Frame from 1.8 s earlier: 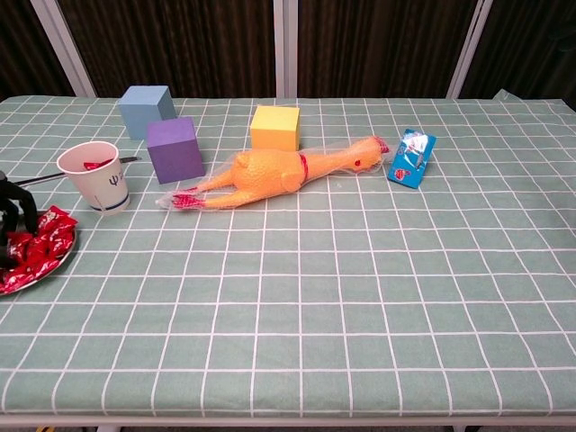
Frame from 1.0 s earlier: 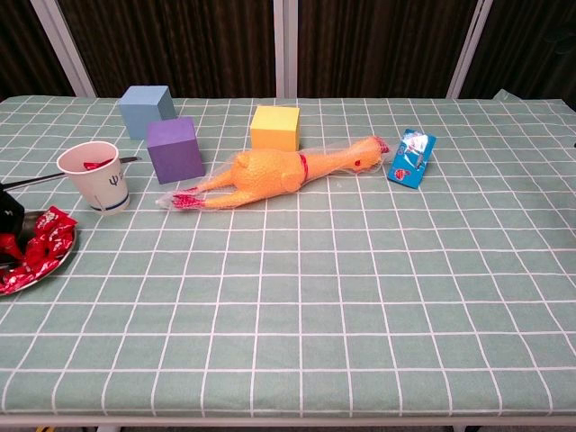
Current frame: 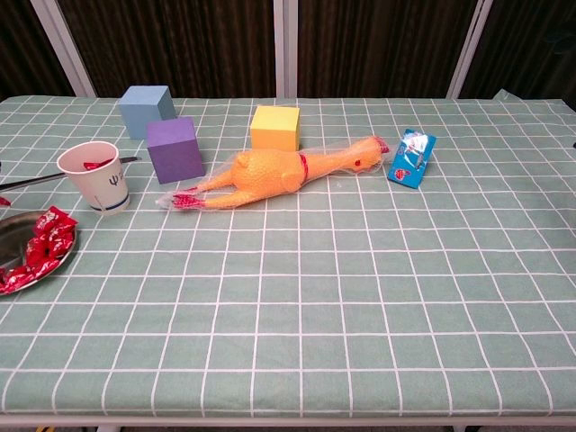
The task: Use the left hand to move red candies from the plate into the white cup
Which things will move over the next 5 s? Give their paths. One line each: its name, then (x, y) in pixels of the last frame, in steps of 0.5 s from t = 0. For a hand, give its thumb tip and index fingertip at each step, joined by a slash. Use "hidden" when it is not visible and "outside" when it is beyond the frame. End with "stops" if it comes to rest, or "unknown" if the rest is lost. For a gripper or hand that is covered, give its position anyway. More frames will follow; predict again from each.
red wrapped candy: (1, 201) (44, 141) (83, 144) (101, 154) stops
red wrapped candy: (55, 220) (55, 220) (55, 220) (55, 220) (55, 220) (55, 220) (55, 220) (55, 220) (55, 220) (52, 223) (45, 228)
left robot hand: outside (51, 154)/(32, 135) (87, 156)/(70, 137) (84, 150)/(63, 138) (42, 142)/(19, 132) (7, 221)/(2, 199) (27, 246)/(7, 228) (32, 241)/(14, 221) (45, 249)/(28, 227) (40, 254)/(25, 232) (41, 254)/(21, 232)

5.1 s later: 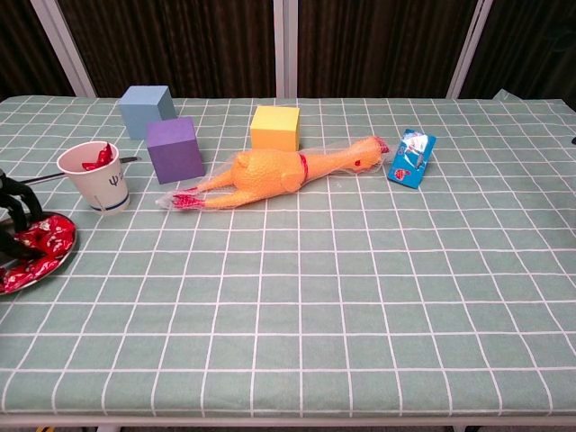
red wrapped candy: (43, 229) (38, 239) (34, 239) (19, 224) (12, 187) (49, 145) (84, 132) (90, 132) (90, 136) (93, 154) (93, 154)
red wrapped candy: (28, 243) (25, 247) (23, 248) (9, 238) (3, 204) (33, 160) (64, 145) (73, 155) (75, 166) stops
left robot hand: (41, 254)/(21, 231) (45, 254)/(15, 239) (45, 253)/(13, 239) (27, 235)/(3, 222) (21, 198)/(0, 185) (58, 157)/(33, 143) (93, 144)/(67, 130) (96, 143)/(71, 131) (91, 142)/(67, 131) (79, 143)/(53, 130) (42, 134)/(11, 125)

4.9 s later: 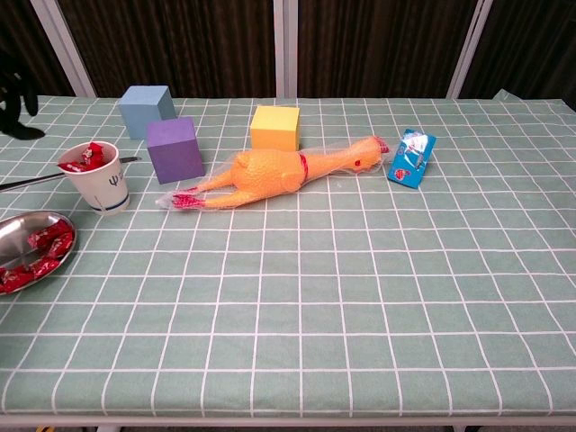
red wrapped candy: (49, 234) (49, 234) (49, 234) (49, 234) (48, 233) (38, 229) (28, 232) (24, 222) (15, 130) (80, 134) (88, 143)
left robot hand: (42, 134)/(11, 125) outside (17, 234)/(5, 213) (41, 229)/(28, 213) (46, 238)/(33, 224) (40, 242)/(20, 230) (27, 244)/(5, 235) (23, 232)/(1, 219) (13, 143)/(0, 127) (80, 147)/(50, 136) (86, 151)/(61, 139)

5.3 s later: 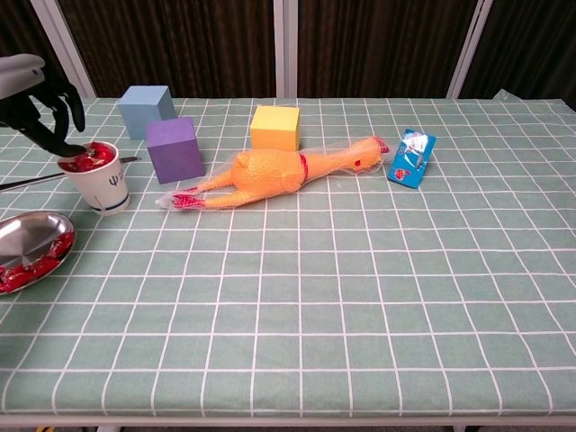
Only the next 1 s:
left robot hand: (85, 150)/(59, 139) (49, 100)/(11, 79) outside

